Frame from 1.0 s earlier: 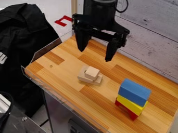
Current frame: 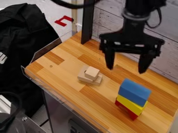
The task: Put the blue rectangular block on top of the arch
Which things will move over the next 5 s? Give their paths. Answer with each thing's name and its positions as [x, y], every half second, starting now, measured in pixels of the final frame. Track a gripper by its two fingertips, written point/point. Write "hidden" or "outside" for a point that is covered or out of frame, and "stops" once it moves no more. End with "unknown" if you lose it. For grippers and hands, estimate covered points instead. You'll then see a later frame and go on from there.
blue rectangular block: [135, 92] [135, 92] [135, 92] [135, 92] [135, 92] [135, 92] [135, 92] [134, 88] [124, 77] [111, 72] [99, 66]
black robot gripper: [110, 69]/[141, 73] [122, 81]/[145, 75] [123, 94]/[142, 82] [125, 95]/[143, 83] [126, 97]/[143, 85] [126, 99]/[142, 86] [127, 98]/[140, 87] [128, 92]/[137, 84] [117, 82]/[125, 73] [105, 76]/[113, 67] [93, 70]/[101, 62]

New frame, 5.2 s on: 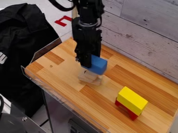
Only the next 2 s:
blue rectangular block: [94, 64] [94, 65] [93, 67] [92, 68] [92, 69]
black robot gripper: [89, 68]/[97, 59] [89, 69]/[96, 61] [87, 71]/[95, 63] [85, 73]/[95, 63] [83, 74]/[95, 63]

